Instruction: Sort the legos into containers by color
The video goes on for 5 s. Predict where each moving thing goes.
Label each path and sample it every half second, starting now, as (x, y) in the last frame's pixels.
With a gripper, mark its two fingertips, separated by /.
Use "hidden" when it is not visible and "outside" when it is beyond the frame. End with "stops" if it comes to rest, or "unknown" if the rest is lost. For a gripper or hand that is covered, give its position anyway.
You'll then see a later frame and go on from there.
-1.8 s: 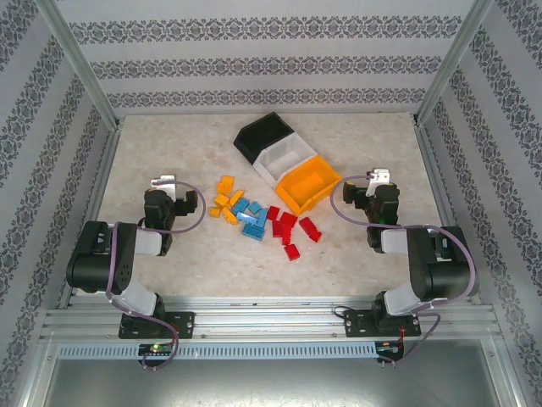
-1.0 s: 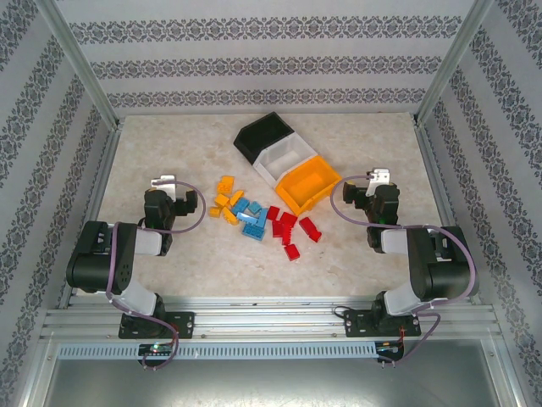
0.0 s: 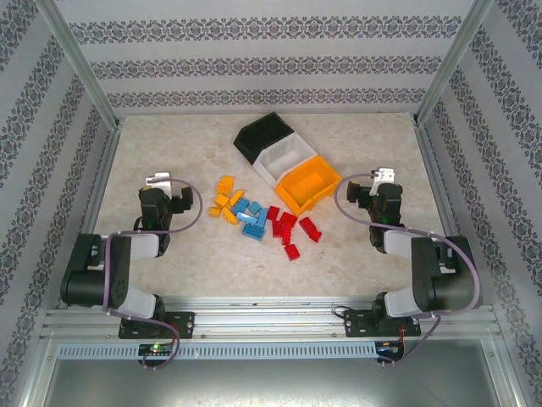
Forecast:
small red lego brick: (314, 235) (314, 235) (314, 235) (314, 235) (314, 235) (315, 235) (315, 235) (317, 235) (322, 231) (317, 183) (312, 179)
robot's left gripper: (154, 187)/(183, 186) (138, 159)/(168, 147) (180, 185)/(205, 171) (194, 196)/(217, 181) (198, 201)/(221, 186) (196, 201)/(219, 186) (196, 201)/(219, 187) (196, 202)/(219, 187) (197, 204)/(221, 189) (202, 201)/(225, 186) (205, 196)/(228, 182)
robot's right gripper: (356, 181)/(385, 184) (375, 146)/(401, 160) (310, 186)/(335, 190) (307, 234)/(325, 231) (307, 233)/(322, 230) (308, 236)/(324, 233) (309, 236)/(324, 234) (312, 236)/(321, 234) (318, 230)/(324, 229) (317, 177)/(323, 177) (307, 179)/(313, 180)

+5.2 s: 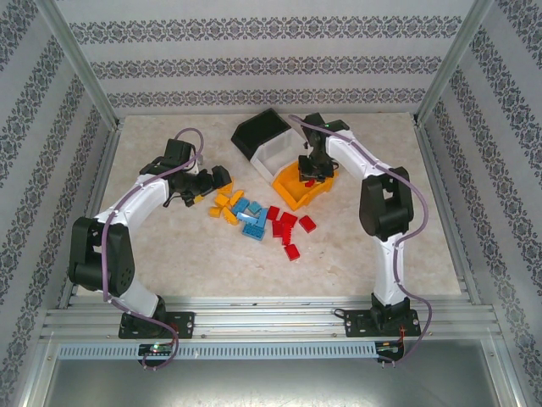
red lego brick: (307, 224) (307, 224) (307, 224) (307, 224) (307, 224) (307, 224) (308, 224) (309, 225) (313, 224) (317, 220) (319, 204)
robot's left gripper: (205, 196)/(228, 183) (205, 198)/(228, 185) (206, 198)/(229, 186) (208, 201)/(231, 188) (212, 198)/(234, 184) (217, 198)/(238, 184) stops
robot's right gripper: (306, 182)/(312, 182) (304, 185)/(310, 186) (301, 185)/(313, 186) (301, 173)/(314, 175) (311, 190)/(327, 191) (302, 227)/(321, 221) (301, 227)/(317, 221) (304, 224)/(317, 219) (307, 223)/(316, 220) (308, 225)/(318, 223) (320, 182)/(329, 186)

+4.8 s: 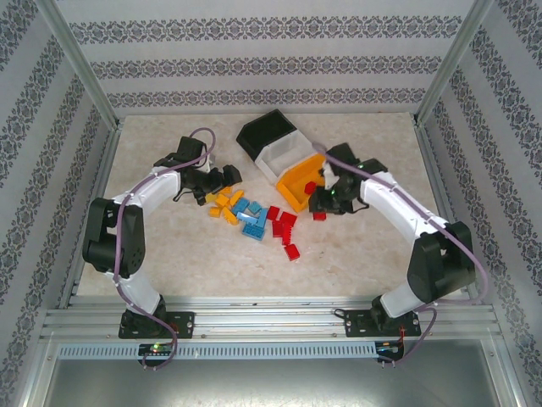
small red lego brick: (310, 187) (310, 187) (310, 187) (318, 187) (323, 187) (323, 187) (323, 187) (323, 187) (323, 187) hidden (323, 187)
red lego brick: (319, 214) (317, 190) (314, 179) (308, 182) (306, 184) (306, 184) (306, 184) (306, 184) (306, 184) hidden (306, 184)
robot's left gripper: (217, 196)/(239, 183) (216, 196)/(238, 183) (210, 198)/(233, 185) (209, 199)/(232, 187) (209, 200)/(232, 187) (207, 197)/(229, 186) (208, 187)/(228, 182) (215, 190)/(237, 189) (217, 191)/(233, 191) (218, 193)/(230, 193) (214, 181)/(226, 180)
robot's right gripper: (313, 211)/(323, 212) (316, 175)/(323, 181) (312, 174)/(319, 181) (309, 175)/(318, 184) (309, 170)/(319, 180) (295, 160)/(309, 166) (288, 174)/(301, 179) (288, 171)/(303, 177) (289, 177)/(303, 182) (285, 184)/(299, 189) (293, 207)/(308, 210)

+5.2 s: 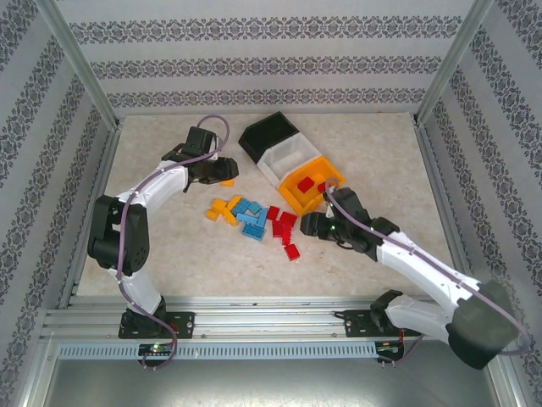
yellow lego brick: (225, 177) (265, 158) (281, 153) (291, 160) hidden (293, 169) stops
robot's left gripper: (223, 175)/(234, 172) (265, 160)/(273, 154) (278, 155)/(286, 149) (280, 156)/(291, 147) (290, 172)/(303, 164) (288, 177)/(304, 168) (248, 161)/(272, 163) (216, 183)/(238, 188) (215, 182)/(235, 185) stops
robot's right gripper: (303, 223)/(318, 226) (312, 233)/(327, 236) (308, 222)/(324, 225) (310, 222)/(326, 225) (321, 221)/(337, 225) (320, 223)/(336, 228) (316, 223)/(333, 228) (309, 223)/(327, 227) stops

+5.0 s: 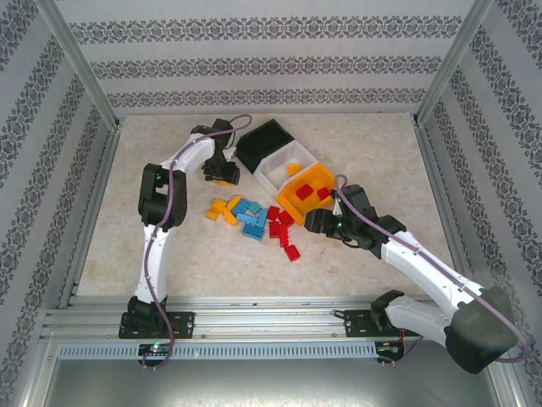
square yellow lego brick: (227, 181) (225, 182) (250, 177) (275, 172) (281, 173) (282, 179) stops
robot's left gripper: (218, 182)/(232, 184) (218, 184)/(230, 186) (228, 168)/(239, 167) (272, 173)/(284, 171) (273, 172)/(287, 172) (253, 177)/(270, 179) (224, 197)/(240, 203) (223, 203)/(237, 209) (226, 200)/(238, 205) stops
robot's right gripper: (308, 221)/(325, 226) (307, 221)/(324, 226) (309, 218)/(327, 222) (317, 221)/(334, 226) (319, 223)/(336, 228) (317, 224)/(334, 229) (309, 225)/(326, 230) stops

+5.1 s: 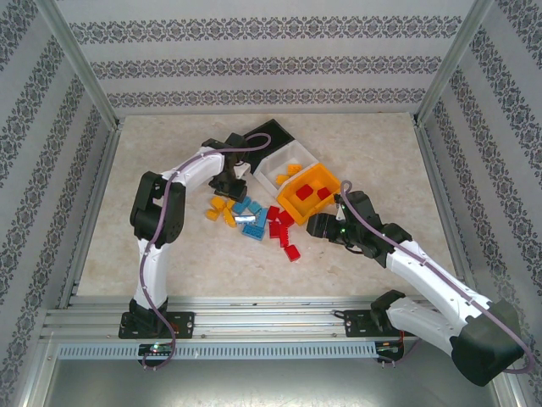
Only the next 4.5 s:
long yellow lego brick: (230, 202) (228, 201) (229, 200) (247, 187) (265, 175) (279, 165) (278, 168) stops
robot's left gripper: (228, 198)/(237, 201) (225, 198)/(232, 200) (226, 197)/(231, 198) (247, 160)/(252, 159) (277, 160)/(282, 159) (272, 161)/(283, 160) (232, 172)/(249, 173) (198, 203)/(218, 205) (201, 207)/(221, 210) (204, 203)/(222, 205)
robot's right gripper: (310, 225)/(327, 229) (310, 225)/(327, 229) (310, 225)/(328, 229) (316, 220)/(333, 225) (321, 224)/(338, 229) (322, 225)/(339, 230) (315, 226)/(333, 232) (307, 230)/(324, 233) stops

